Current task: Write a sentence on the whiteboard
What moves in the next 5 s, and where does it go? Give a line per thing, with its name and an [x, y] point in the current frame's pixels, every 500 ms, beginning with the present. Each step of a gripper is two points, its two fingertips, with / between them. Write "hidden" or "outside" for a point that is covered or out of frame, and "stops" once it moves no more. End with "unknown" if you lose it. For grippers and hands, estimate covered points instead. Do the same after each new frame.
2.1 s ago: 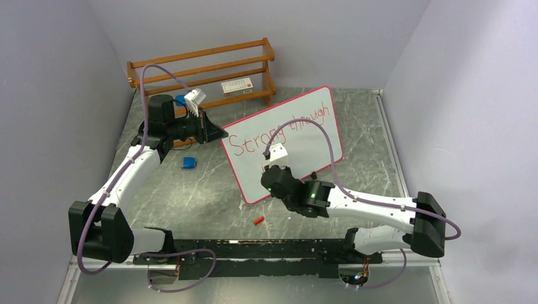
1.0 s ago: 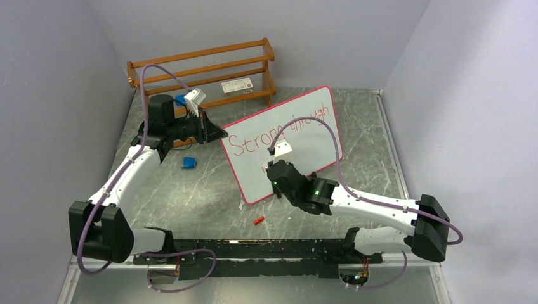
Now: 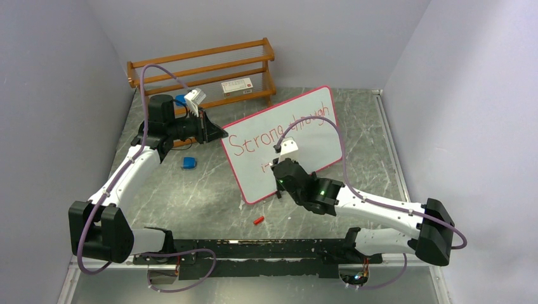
white marker pen: [279, 171] [277, 171] [277, 173] [280, 175] [285, 174] [296, 165] [294, 165] [293, 165] stops
robot's right gripper: [276, 170]/[278, 170] [273, 170]/[275, 169] [274, 173]/[276, 172] [277, 176]/[278, 176] [281, 173]/[283, 172] [292, 165]/[294, 164] [292, 164]/[293, 163] [291, 163]/[292, 163] [291, 163]/[292, 162] [289, 162]/[290, 162] [287, 166]/[289, 165]

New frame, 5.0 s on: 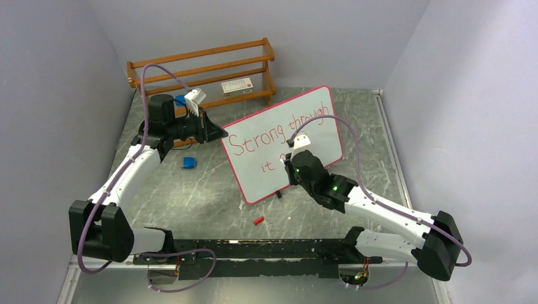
white marker pen: [289, 166] [292, 167] [294, 166] [294, 165] [293, 164] [295, 166] [297, 167] [297, 163] [295, 157] stops
robot's right gripper: [287, 166]/[289, 166] [290, 169]/[292, 168] [291, 165]/[293, 164] [291, 163]/[292, 162] [291, 163]/[292, 162] [292, 167]/[294, 166] [293, 166]/[295, 166] [294, 162]/[296, 161] [291, 155]/[293, 155] [292, 155]/[293, 155] [293, 160]/[294, 159]

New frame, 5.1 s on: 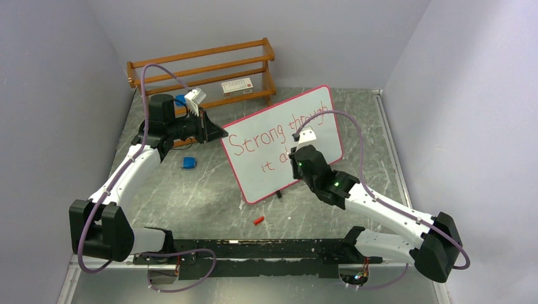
robot's right gripper: [293, 161]/[295, 160] [296, 167]/[297, 166] [297, 166]/[299, 165] [296, 156]/[298, 156] [296, 151]/[298, 150] [296, 153]/[298, 153] [299, 161]/[300, 160] [300, 164]/[302, 164] [302, 163]/[304, 162] stops

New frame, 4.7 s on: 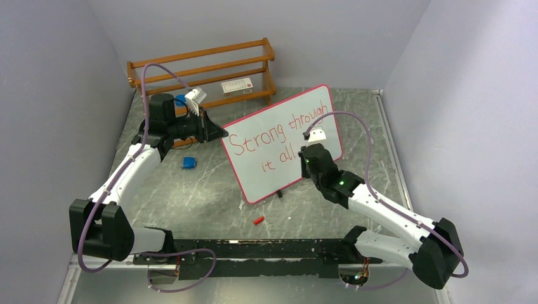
white marker pen: [305, 160] [306, 159] [314, 156] [327, 154] [335, 153] [336, 154] [337, 155] [337, 155] [338, 155] [329, 157] [305, 161]
robot's left gripper: [227, 133]/[227, 134] [227, 134]/[227, 134] [221, 130]/[227, 133] [201, 125]/[217, 131] [218, 182]/[234, 191] [234, 207]/[250, 220] [250, 214]/[260, 225] [254, 219]/[259, 226] [259, 220]/[260, 221] [256, 211]/[257, 212] [248, 176]/[248, 176]
robot's right gripper: [303, 160]/[305, 160] [304, 159]/[305, 159] [313, 156]/[315, 155] [325, 155]/[327, 154] [335, 155]/[337, 155] [337, 155]/[339, 155] [337, 156]/[339, 156] [337, 156]/[339, 156] [338, 156]/[340, 156] [333, 157]/[335, 157] [307, 162]/[309, 161]

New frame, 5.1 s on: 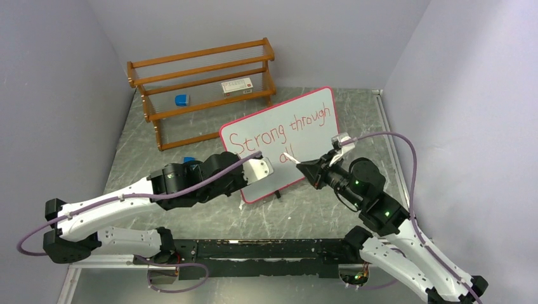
white marker pen: [297, 162] [277, 166] [267, 171] [264, 172] [261, 172] [260, 171] [260, 172] [261, 173] [262, 171] [267, 162] [272, 152]
red marker cap: hidden [240, 165] [239, 166] [240, 167] [240, 168] [241, 168] [242, 170] [245, 171] [245, 171] hidden [263, 144]
robot's left gripper: [243, 171]/[243, 172] [238, 164]/[238, 165] [235, 164]/[235, 165] [237, 166]/[237, 167] [237, 166]/[237, 167] [238, 167]/[238, 168] [239, 168]/[239, 169] [243, 171]/[243, 172] [243, 169]/[242, 172] [238, 139]/[250, 162] [230, 132]/[252, 134]
robot's right gripper: [298, 163]/[300, 163] [279, 168]/[280, 167] [272, 173]/[273, 172] [269, 174]/[270, 173] [268, 174]/[269, 173] [267, 174]/[268, 172] [266, 174]/[267, 172] [263, 174]/[264, 172] [261, 173]/[261, 171] [269, 163]/[270, 162] [280, 155]/[281, 153]

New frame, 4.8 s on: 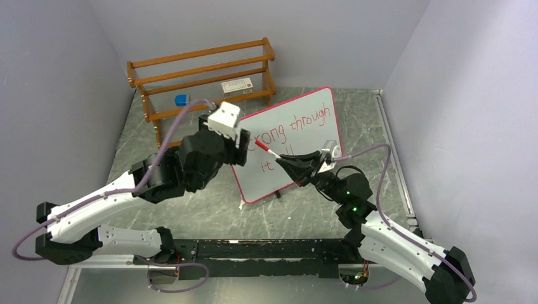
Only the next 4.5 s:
white marker pen: [271, 152] [276, 151] [274, 154] [272, 154] [272, 149] [271, 144] [300, 143] [354, 145] [356, 172] [350, 180]
red marker cap: [261, 145] [266, 143] [263, 146] [261, 145] [261, 140] [261, 135] [295, 134] [354, 136] [360, 166] [356, 169]
robot's left gripper: [225, 129]/[249, 139] [245, 137]/[261, 134] [254, 138]/[263, 134] [257, 139]/[260, 138] [258, 133]/[260, 131] [254, 136]/[255, 134] [222, 136]/[239, 133] [180, 133]/[203, 129] [157, 149]/[183, 145] [148, 152]/[175, 148]
robot's right gripper: [278, 157]/[279, 156] [280, 155]/[281, 153] [276, 157]/[277, 156] [273, 158]/[274, 157] [270, 151]/[271, 150] [268, 153]/[269, 151] [301, 138]/[303, 138] [354, 144]/[356, 145] [361, 172]/[362, 173] [358, 170]/[367, 179]

